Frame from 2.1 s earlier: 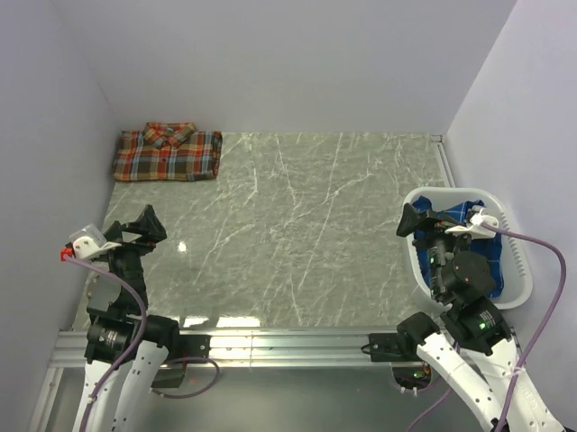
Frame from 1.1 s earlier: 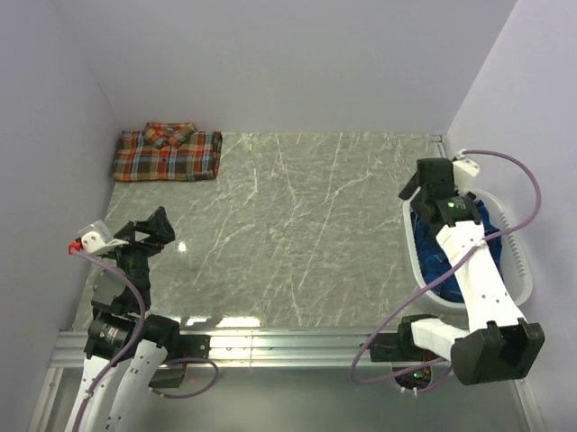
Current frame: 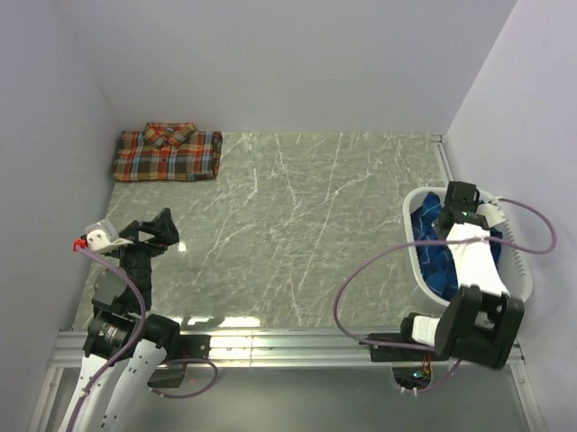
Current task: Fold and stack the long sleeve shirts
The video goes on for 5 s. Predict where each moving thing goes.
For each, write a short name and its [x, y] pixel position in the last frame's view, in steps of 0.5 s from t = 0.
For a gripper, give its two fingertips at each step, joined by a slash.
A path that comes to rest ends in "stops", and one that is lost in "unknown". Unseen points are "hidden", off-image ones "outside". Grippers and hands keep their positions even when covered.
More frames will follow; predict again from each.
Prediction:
blue plaid long sleeve shirt: [455, 246] [470, 163] [362, 155] [253, 232] [249, 236] [250, 236] [250, 232] [257, 223] [270, 243] stops
robot's left gripper: [137, 220]/[166, 207] [141, 220]/[172, 207] [143, 222]/[173, 209] [143, 222]/[173, 209] [168, 220]/[199, 209] [199, 228]/[226, 221] [199, 228]/[227, 220] [176, 218]/[205, 205] [183, 220]/[211, 206] [209, 209]/[235, 197] [217, 212]/[242, 203]
robot's right gripper: [445, 236]/[445, 236] [479, 128]/[479, 128] [324, 77]/[324, 77] [278, 227]/[300, 215] [301, 235]/[323, 228] [283, 233]/[299, 222] [280, 200]/[280, 200] [287, 201]/[287, 201] [307, 268]/[324, 251] [327, 218]/[350, 220] [323, 229]/[344, 232]

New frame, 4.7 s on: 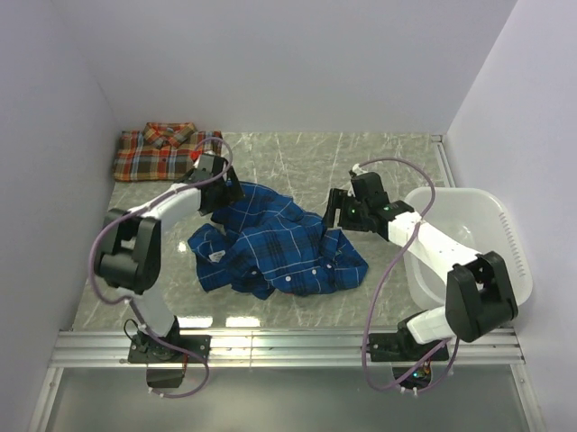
blue plaid long sleeve shirt: [274, 245] [273, 245] [273, 245] [272, 246] [271, 246] [272, 250] [276, 256] stops
robot's left gripper: [215, 209]/[241, 198] [215, 213]/[236, 204] [181, 223]/[196, 211] [171, 224]/[188, 208] [197, 237]/[221, 222] [202, 257]/[226, 242] [203, 261]/[225, 244] [200, 227]/[224, 211] [202, 227]/[227, 215] [206, 226]/[225, 218] [219, 219]/[219, 219]
robot's right gripper: [323, 222]/[345, 225] [326, 242]/[344, 245] [344, 244]/[344, 244] [344, 211]/[357, 215] [285, 210]/[304, 201] [275, 255]/[283, 247] [305, 291]/[311, 286] [298, 255]/[316, 243] [333, 216]/[356, 220] [331, 225]/[352, 230] [335, 229]/[338, 230]

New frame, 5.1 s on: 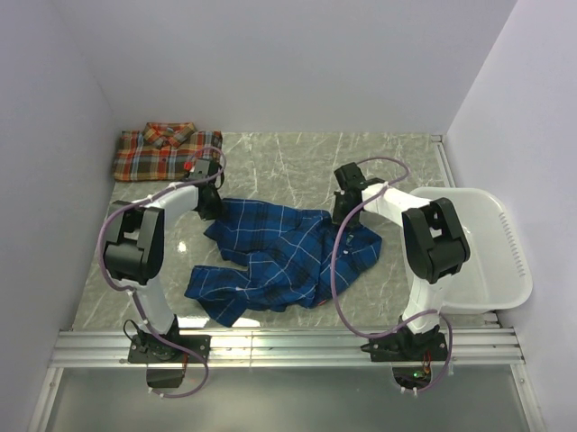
blue plaid long sleeve shirt: [279, 256] [249, 188] [245, 149] [270, 222] [269, 236] [269, 236] [269, 236] [270, 236] [269, 236] [268, 236] [265, 240]
robot's left gripper: [218, 216]/[218, 216] [189, 114]/[189, 114] [195, 76]/[195, 76] [240, 234]/[261, 237] [226, 217]/[252, 211] [212, 225]/[236, 213] [211, 231]/[234, 219] [204, 230]/[228, 217] [183, 218]/[210, 207] [175, 217]/[202, 205] [171, 217]/[198, 204]
robot's right gripper: [336, 229]/[336, 229] [331, 171]/[331, 171] [341, 141]/[341, 141] [335, 194]/[353, 197] [287, 227]/[302, 219] [283, 242]/[298, 232] [282, 261]/[290, 253] [291, 281]/[305, 268] [291, 247]/[311, 241] [284, 255]/[300, 250] [278, 281]/[286, 273]

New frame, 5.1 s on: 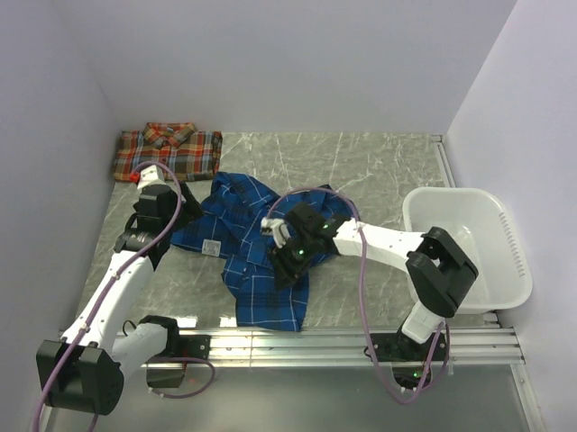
blue plaid long sleeve shirt: [264, 240] [265, 240] [265, 240] [265, 240] [265, 240] [268, 234] [277, 221] [287, 208] [280, 223] stops
robot's right gripper: [276, 289]/[284, 281] [267, 285]/[276, 274] [237, 257]/[246, 245] [228, 268]/[236, 256] [233, 268]/[233, 268] [256, 176]/[256, 176] [337, 103]/[337, 103] [397, 36]/[397, 36] [347, 73]/[376, 71] [293, 198]/[310, 196] [304, 229]/[321, 234]

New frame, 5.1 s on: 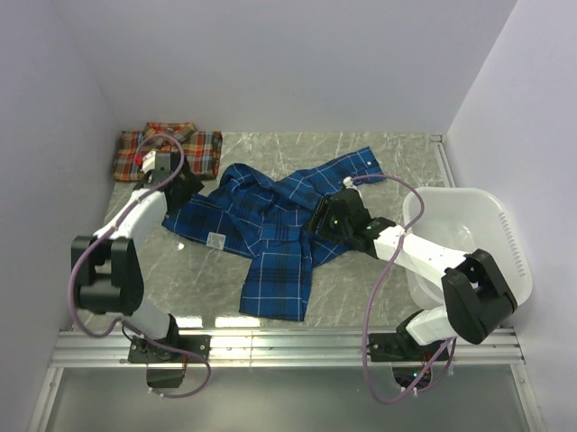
blue plaid long sleeve shirt: [277, 224] [277, 224] [277, 224] [277, 224] [276, 224] [273, 223] [273, 218] [277, 203] [275, 206] [269, 224] [268, 229]
robot's left gripper: [175, 208]/[196, 189] [167, 199]/[184, 180] [172, 205]/[186, 192] [180, 200]/[180, 200] [170, 190]/[170, 190] [166, 189]/[166, 189] [161, 186]/[161, 186] [149, 127]/[149, 127] [155, 211]/[155, 211] [140, 253]/[161, 229] [167, 218]/[188, 201]
robot's right gripper: [303, 227]/[320, 233] [306, 228]/[321, 236] [305, 229]/[321, 236] [306, 229]/[322, 236] [307, 233]/[322, 241] [308, 238]/[323, 247] [316, 245]/[316, 245] [348, 200]/[348, 200] [357, 235]/[357, 235] [350, 247]/[367, 253] [329, 227]/[345, 230]

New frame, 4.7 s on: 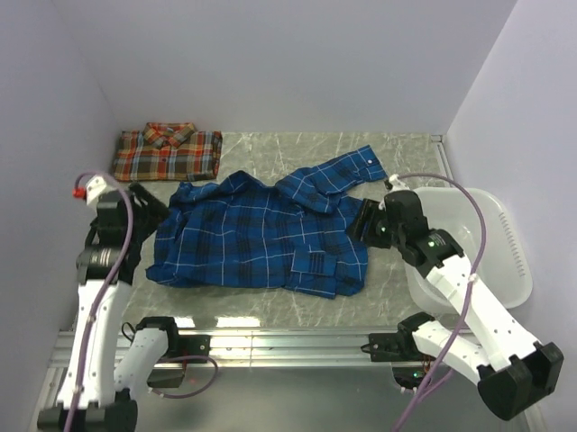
blue plaid long sleeve shirt: [268, 229] [268, 229] [268, 229] [269, 230] [271, 232] [273, 234] [279, 225] stops
robot's left gripper: [139, 226]/[163, 204] [179, 222]/[198, 205] [180, 218]/[196, 201] [162, 212]/[176, 194] [161, 204]/[184, 183] [210, 236]/[239, 225] [224, 263]/[252, 257] [224, 281]/[253, 275] [224, 252]/[252, 243] [208, 218]/[232, 205] [209, 177]/[229, 165]
robot's right gripper: [346, 230]/[364, 234] [316, 235]/[330, 237] [317, 250]/[331, 253] [324, 262]/[340, 264] [305, 218]/[326, 210] [307, 215]/[320, 205] [321, 157]/[337, 152] [322, 155]/[339, 153] [348, 145]/[363, 152] [338, 164]/[352, 172] [328, 172]/[344, 177]

